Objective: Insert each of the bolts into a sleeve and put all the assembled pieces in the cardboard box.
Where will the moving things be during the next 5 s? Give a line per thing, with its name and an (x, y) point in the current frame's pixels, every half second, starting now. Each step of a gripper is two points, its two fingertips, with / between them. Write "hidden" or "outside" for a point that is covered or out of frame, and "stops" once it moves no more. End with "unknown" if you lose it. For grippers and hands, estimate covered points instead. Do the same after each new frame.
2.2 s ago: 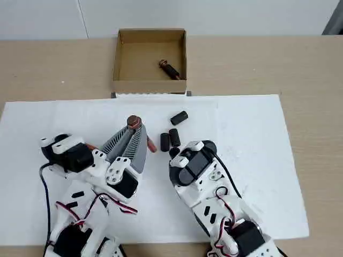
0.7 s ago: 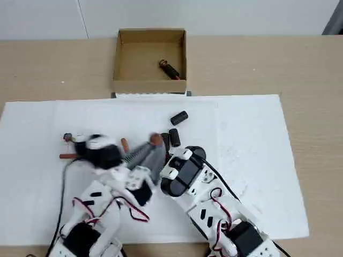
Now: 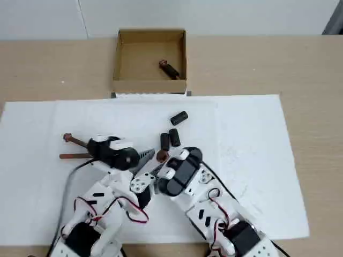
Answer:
copper bolt: (170, 165) hidden (183, 160) (205, 140) hidden hidden hidden (156, 67) (156, 67) (156, 67) hidden
black sleeve: hidden hidden hidden (204, 142) (195, 80) (175, 49) hidden hidden (159, 79) (159, 79) hidden
left gripper: (154, 149)/(169, 158) (141, 139)/(163, 144) (113, 133)/(117, 133) (110, 150)/(115, 150) (110, 152)/(115, 152) (110, 152)/(115, 152) (110, 152)/(115, 152) (105, 151)/(109, 151) stops
right gripper: (164, 168)/(174, 160) (164, 169)/(174, 160) (176, 162)/(188, 155) (196, 142)/(210, 140) (187, 86)/(200, 82) (169, 55)/(181, 51) (158, 62)/(168, 57) (154, 65)/(172, 57) (160, 79)/(176, 73) (164, 106)/(179, 103) (164, 128)/(179, 125)

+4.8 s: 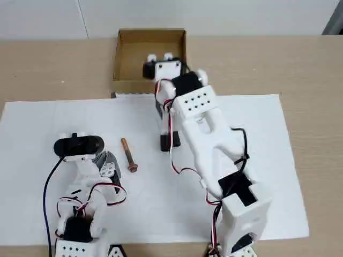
black sleeve: (175, 138) (175, 138) (175, 138) (176, 138) hidden (183, 107) (210, 123) (227, 143) (228, 161) (227, 166) (224, 158)
black sleeve: (165, 142) (165, 142) (159, 143) (134, 144) (137, 144) stops
left gripper: (105, 151)/(109, 151) (105, 151)/(109, 151) (105, 151)/(109, 151) (105, 151)/(109, 151) (105, 151)/(109, 151) (105, 151)/(109, 151) (96, 148)/(101, 147) (85, 142)/(90, 142) (66, 138)/(71, 139) (62, 146)/(65, 152) (66, 150)/(67, 161)
right gripper: (163, 122)/(178, 119) (165, 137)/(181, 134) (166, 141)/(181, 137) (170, 140)/(182, 137) (163, 126)/(175, 123) (177, 110)/(190, 107) (202, 126)/(217, 125) (217, 144)/(233, 145) (218, 162)/(234, 164) (218, 167)/(233, 169) (215, 158)/(231, 161)

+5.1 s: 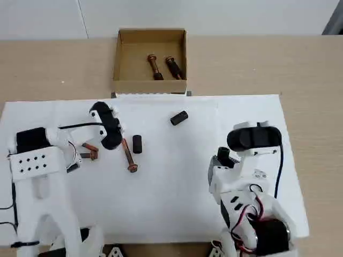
copper bolt: (79, 156) (79, 156) (79, 156) (77, 164) (76, 168) (76, 169) (76, 169) (76, 169) (76, 169) (76, 170) (75, 172)
black sleeve: (223, 156) (221, 150) (220, 145) (220, 145) (220, 145) (220, 145) (220, 145) (220, 145) (219, 145) (216, 146) (216, 145)
left gripper: (67, 150)/(67, 162) (70, 149)/(71, 161) (73, 148)/(74, 161) (75, 149)/(76, 163) (74, 147)/(76, 162) (74, 150)/(77, 165) (75, 157)/(77, 171) (73, 162)/(76, 173) (75, 163)/(77, 174) (78, 165)/(79, 174) (79, 167)/(81, 175)
right gripper: (214, 156)/(230, 158) (213, 150)/(228, 152) (211, 144)/(227, 146) (211, 144)/(227, 146) (211, 144)/(227, 146) (211, 144)/(227, 146) (211, 144)/(227, 146) (211, 144)/(227, 146) (210, 144)/(226, 146) (208, 145)/(223, 147) (208, 145)/(223, 146)

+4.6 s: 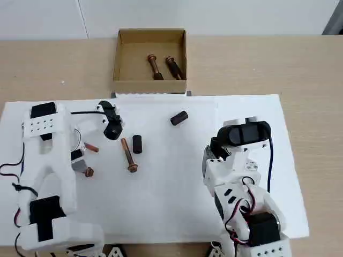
copper bolt: (76, 170) (75, 173) (75, 175) (74, 178) (81, 165) (95, 117) hidden (100, 120) (130, 133) (136, 135) (140, 135)
black sleeve: (216, 146) (216, 145) (216, 145) (215, 145) (215, 145) (215, 145) (215, 145) (196, 140) (166, 151) (161, 155) (158, 152)
left gripper: (78, 165)/(80, 174) (79, 167)/(81, 175) (80, 169)/(82, 177) (81, 171)/(83, 178) (88, 158)/(91, 165) (99, 107)/(106, 112) (98, 100)/(107, 103) (92, 108)/(104, 105) (114, 123)/(128, 118) (119, 125)/(133, 119) (123, 125)/(137, 119)
right gripper: (208, 146)/(223, 147) (208, 145)/(223, 146) (208, 145)/(223, 146) (207, 145)/(222, 146) (207, 145)/(222, 146) (207, 145)/(222, 146) (207, 145)/(222, 146) (188, 142)/(203, 139) (161, 156)/(173, 148) (156, 160)/(167, 150) (153, 158)/(164, 148)

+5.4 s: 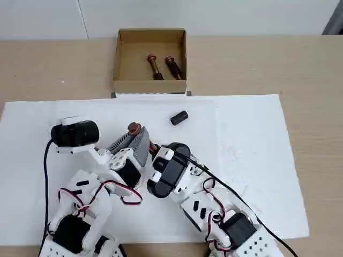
copper bolt: (147, 141) hidden hidden hidden (193, 145) (197, 115) (185, 77) hidden hidden hidden hidden
black sleeve: (158, 152) hidden hidden hidden (190, 143) (197, 118) (181, 73) (162, 50) hidden hidden hidden
left gripper: (131, 132)/(144, 126) (132, 132)/(150, 129) (132, 131)/(157, 132) (126, 129)/(145, 131) (102, 143)/(107, 143) (98, 155)/(103, 156) stops
right gripper: (153, 158)/(164, 148) (153, 158)/(164, 148) (153, 158)/(164, 148) (155, 159)/(166, 149) (183, 145)/(196, 141) (188, 120)/(203, 117) (173, 80)/(187, 75) (157, 59)/(168, 52) (160, 69)/(168, 59) (159, 71)/(171, 58) (161, 79)/(175, 70)

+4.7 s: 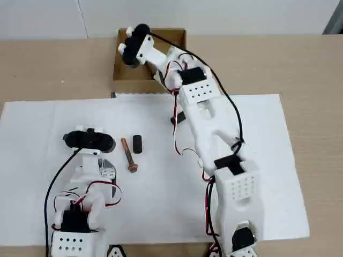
black sleeve: (179, 118) (179, 118) (179, 118) (179, 118) (179, 118) (179, 119) (176, 123) (173, 126) stops
right gripper: (159, 72)/(173, 58) (163, 85)/(177, 78) (166, 99)/(181, 100) (167, 108)/(182, 113) (166, 111)/(182, 117) (164, 113)/(183, 120) (162, 116)/(181, 123) (159, 119)/(180, 126) (157, 123)/(179, 130) (155, 128)/(178, 134) (155, 128)/(178, 134)

